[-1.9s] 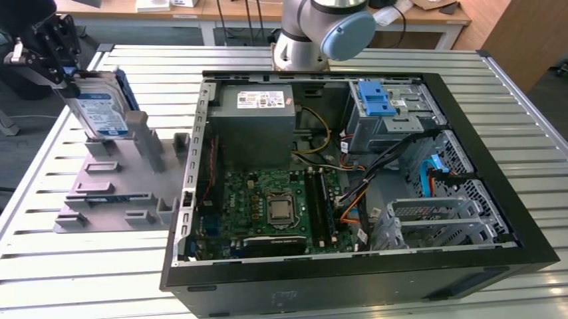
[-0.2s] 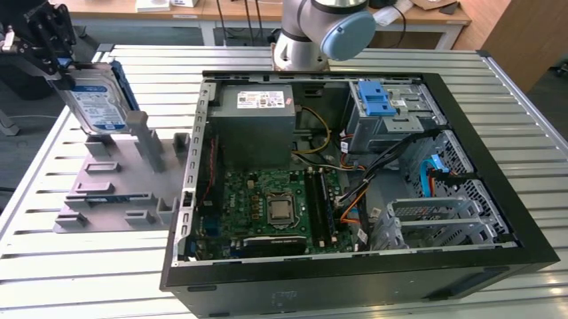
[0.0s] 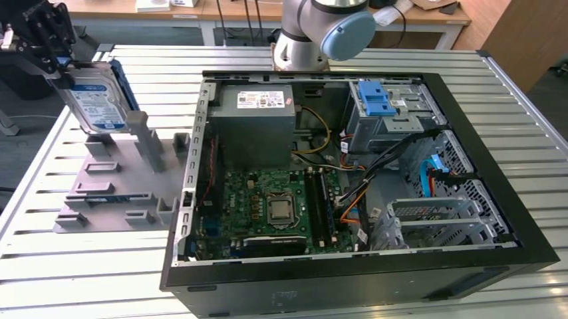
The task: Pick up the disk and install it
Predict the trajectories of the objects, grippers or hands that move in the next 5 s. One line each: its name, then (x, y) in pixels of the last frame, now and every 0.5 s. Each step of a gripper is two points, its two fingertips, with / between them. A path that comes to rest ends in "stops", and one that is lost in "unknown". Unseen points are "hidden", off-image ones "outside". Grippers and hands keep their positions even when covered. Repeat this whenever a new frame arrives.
hard disk in blue caddy: (100, 97) (99, 94) (97, 92) (97, 91) (96, 90) (96, 89) (95, 88) (94, 86) (93, 85) stops
gripper: (75, 79)/(67, 89) (73, 76)/(66, 87) (72, 74)/(64, 84) (70, 71)/(62, 81) (70, 71)/(62, 81) (69, 70)/(62, 80) (69, 69)/(61, 79) (68, 67)/(60, 77) (67, 65)/(59, 76) (65, 64)/(57, 74) (64, 61)/(56, 71)

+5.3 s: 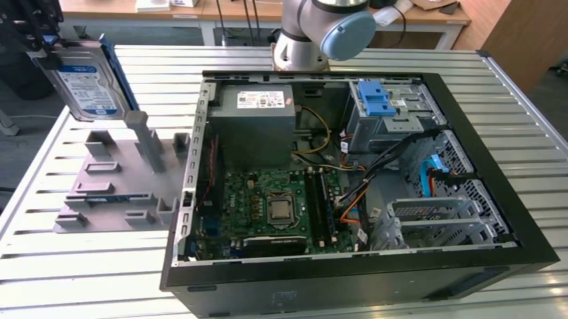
hard disk in blue caddy: (91, 80) (89, 78) (88, 75) (88, 74) (87, 72) (86, 70) (84, 68) (83, 66) (81, 63) (78, 58) (76, 54)
gripper: (63, 60)/(55, 70) (62, 57)/(53, 67) (60, 55)/(52, 65) (59, 53)/(51, 64) (58, 51)/(50, 62) (57, 49)/(48, 59) (56, 48)/(47, 58) (55, 45)/(46, 55) (52, 41)/(43, 51) (49, 36)/(40, 46) (46, 31)/(37, 41)

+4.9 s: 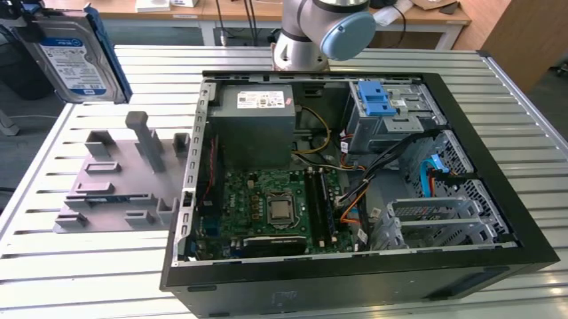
hard disk in blue caddy: (76, 55) (73, 51) (72, 47) (70, 45) (69, 43) (67, 41) (66, 39) (64, 36) (62, 33) (60, 29) (57, 25)
gripper: (47, 32)/(37, 42) (44, 28)/(34, 37) (41, 23)/(32, 33) (40, 21)/(30, 31) (39, 19)/(29, 29) (38, 17)/(27, 27) (37, 15)/(26, 25) (35, 13)/(25, 22) (33, 9)/(22, 18) (30, 4)/(19, 13) outside/(15, 7)

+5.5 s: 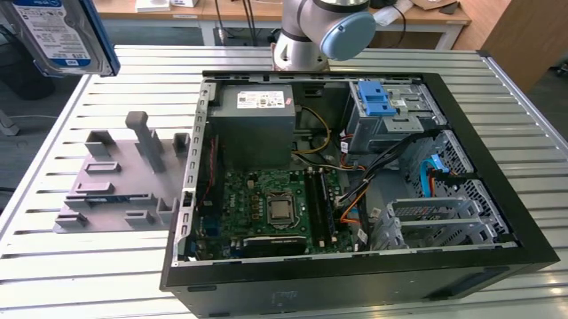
hard disk in blue caddy: (55, 20) (52, 15) (51, 12) (53, 12) (54, 12) (56, 12) (61, 13) (71, 14) (78, 15) (85, 16) (93, 17)
gripper: outside/(11, 1) outside outside outside outside outside outside outside outside outside outside

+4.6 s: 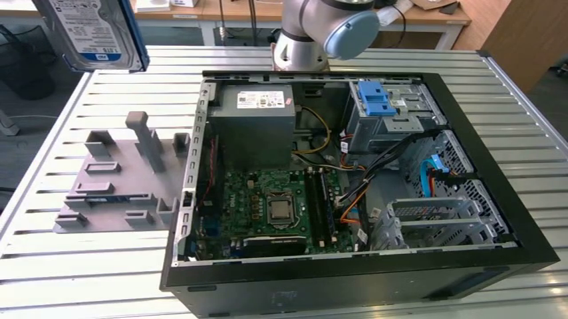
hard disk in blue caddy: (87, 16) (95, 17) (100, 19) (104, 22) (110, 24) (116, 27) (122, 29) (129, 31) (136, 34) (145, 36) (151, 37)
gripper: outside outside outside outside outside outside/(76, 2) outside/(82, 4) outside/(87, 6) outside/(94, 9) (112, 1)/(104, 11) (120, 2)/(112, 12)

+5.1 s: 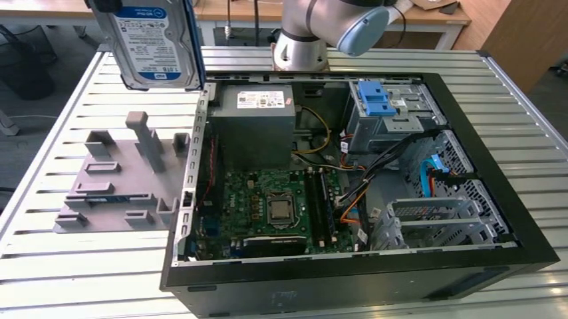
hard disk in blue caddy: (153, 37) (156, 37) (160, 38) (163, 38) (167, 38) (173, 39) (179, 39) (185, 39) (193, 40) (203, 40) (212, 41)
gripper: (121, 2)/(113, 12) (121, 2)/(114, 12) (125, 2)/(117, 12) (131, 2)/(124, 13) (137, 2)/(130, 13) (143, 3)/(137, 13) (148, 3)/(142, 14) (155, 3)/(149, 14) (163, 4)/(157, 14) (174, 4)/(169, 15) (186, 5)/(182, 15)

